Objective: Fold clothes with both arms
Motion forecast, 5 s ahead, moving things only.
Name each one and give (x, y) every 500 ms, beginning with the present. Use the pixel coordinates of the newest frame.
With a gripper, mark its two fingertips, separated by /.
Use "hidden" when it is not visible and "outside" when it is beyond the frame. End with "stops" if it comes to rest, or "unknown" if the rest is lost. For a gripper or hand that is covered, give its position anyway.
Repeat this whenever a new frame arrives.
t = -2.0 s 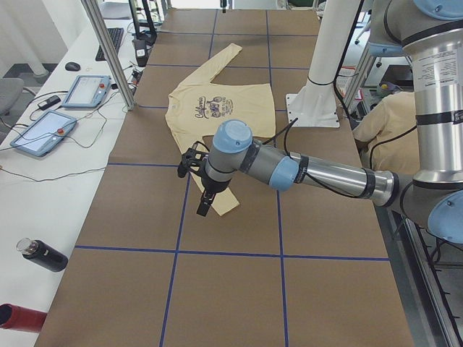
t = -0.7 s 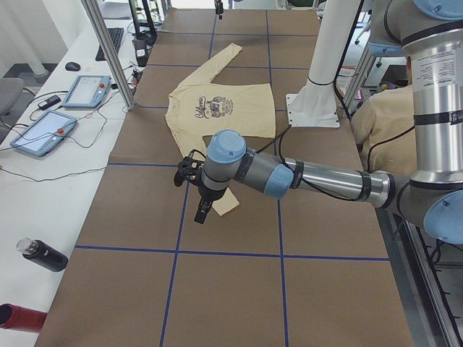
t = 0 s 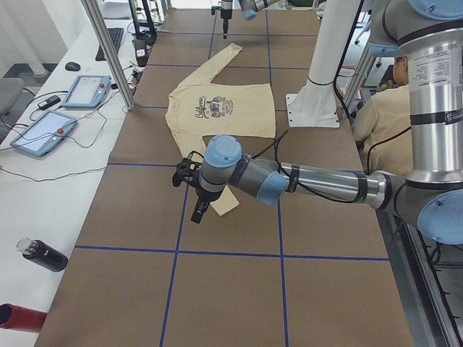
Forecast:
robot's left gripper: (197, 219)/(207, 197) (197, 216)/(207, 194) (198, 216)/(208, 193) (199, 214)/(209, 192) (200, 213)/(210, 190) (200, 212)/(210, 190) (200, 212)/(210, 189) (200, 208)/(210, 186) (200, 205)/(211, 183) stops
robot's right gripper: (225, 39)/(225, 35) (231, 43)/(232, 39) (231, 46)/(232, 42) (232, 47)/(232, 43) (232, 46)/(233, 43) (233, 46)/(233, 45) (232, 45)/(232, 45) (219, 48)/(219, 48) (205, 71)/(205, 71) (197, 87)/(197, 87) (190, 105)/(190, 104)

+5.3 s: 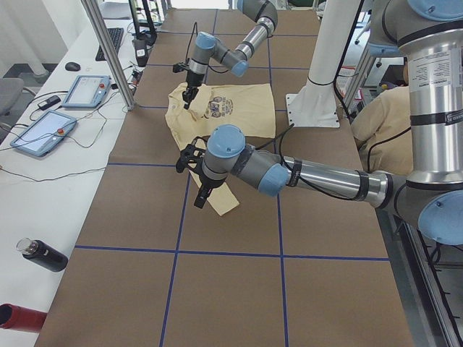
robot's left gripper: (200, 203)/(211, 181) (203, 201)/(212, 179) (214, 194)/(219, 172) (221, 206)/(225, 188) (219, 213)/(223, 198) (219, 214)/(222, 202) (222, 214)/(225, 204) (222, 215)/(225, 205) (222, 217)/(225, 207) (223, 217)/(225, 210) (222, 201)/(222, 201)
robot's right gripper: (186, 109)/(187, 109) (180, 113)/(184, 111) (178, 103)/(188, 100) (189, 94)/(199, 91) (191, 95)/(200, 92) (191, 95)/(200, 92) (199, 78)/(207, 76) (198, 56)/(207, 54) (203, 51)/(210, 49) stops

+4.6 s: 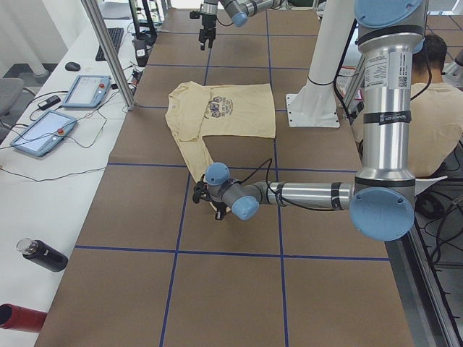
yellow long-sleeve shirt: (216, 121) (216, 119) (216, 116) (216, 113) stops
robot's left gripper: (223, 216)/(224, 211) (220, 192)/(220, 192) (210, 126)/(210, 125) (201, 81)/(201, 81) (193, 65)/(193, 64) (193, 67)/(193, 67) (195, 69)/(195, 69) (197, 69)/(194, 61) (206, 74)/(202, 61) (210, 89)/(208, 75) (210, 90)/(208, 76)
robot's right gripper: (203, 51)/(210, 50) (205, 47)/(212, 45) (212, 40)/(217, 36) (215, 31)/(217, 25) (216, 29)/(217, 23) (216, 29)/(218, 23) (216, 29)/(218, 23) (216, 30)/(218, 25) (221, 50)/(226, 46) (242, 71)/(250, 68) (258, 81)/(267, 77)

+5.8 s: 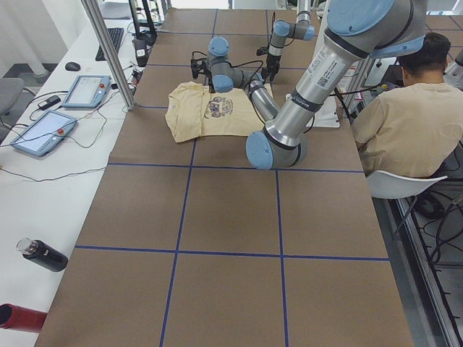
robot's left gripper: (210, 92)/(208, 77) (210, 92)/(208, 78) (210, 93)/(208, 79) (210, 93)/(208, 79) (210, 94)/(208, 80) (215, 108)/(211, 94) (247, 130)/(241, 118) (268, 137)/(262, 127) (275, 138)/(269, 129) (275, 139)/(270, 132) (273, 135)/(273, 135)

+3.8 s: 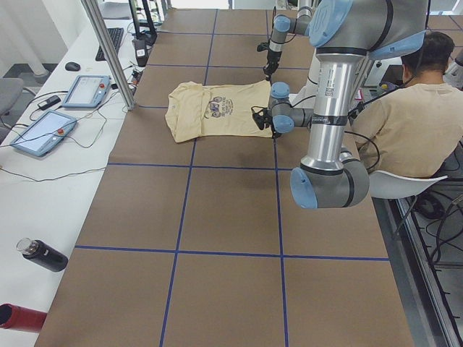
yellow long-sleeve shirt: (218, 111) (218, 111) (218, 111) (220, 109) (222, 108) (225, 107) (230, 106) (219, 109) (213, 110) stops
robot's left gripper: (273, 138)/(268, 128) (275, 138)/(270, 130) (274, 138)/(271, 134) (274, 133)/(274, 133) (279, 125)/(279, 125) (290, 119)/(290, 119) (277, 113)/(277, 113) (233, 119)/(233, 119) (205, 124)/(205, 124) (192, 127)/(192, 127) (188, 135)/(188, 135)
robot's right gripper: (268, 81)/(268, 81) (268, 81)/(268, 81) (268, 80)/(268, 80) (268, 80)/(268, 80) (273, 75)/(273, 75) (282, 71)/(282, 71) (269, 66)/(269, 66) (239, 65)/(239, 65) (215, 65)/(216, 64) (201, 76)/(202, 76) (198, 81)/(198, 81)

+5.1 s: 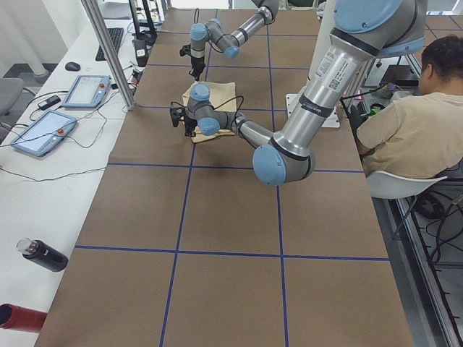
yellow long-sleeve shirt: (209, 111) (209, 111) (209, 111) (209, 111) (209, 111) (209, 111) (209, 111) (209, 111) (209, 111) (212, 109) (222, 103)
robot's left gripper: (187, 135)/(187, 135) (187, 135)/(186, 135) (188, 137)/(187, 133) (188, 130)/(187, 123) (190, 123)/(189, 117) (191, 122)/(189, 116) (192, 119)/(191, 113) (192, 119)/(190, 113) (191, 119)/(190, 113) (191, 119)/(190, 113) (193, 116)/(192, 109)
robot's right gripper: (198, 81)/(198, 81) (197, 83)/(198, 82) (192, 86)/(198, 81) (187, 79)/(197, 73) (209, 74)/(219, 70) (224, 79)/(234, 78) (227, 82)/(237, 81) (230, 84)/(237, 83) (232, 84)/(234, 84) (234, 82)/(234, 82) (254, 77)/(254, 77)

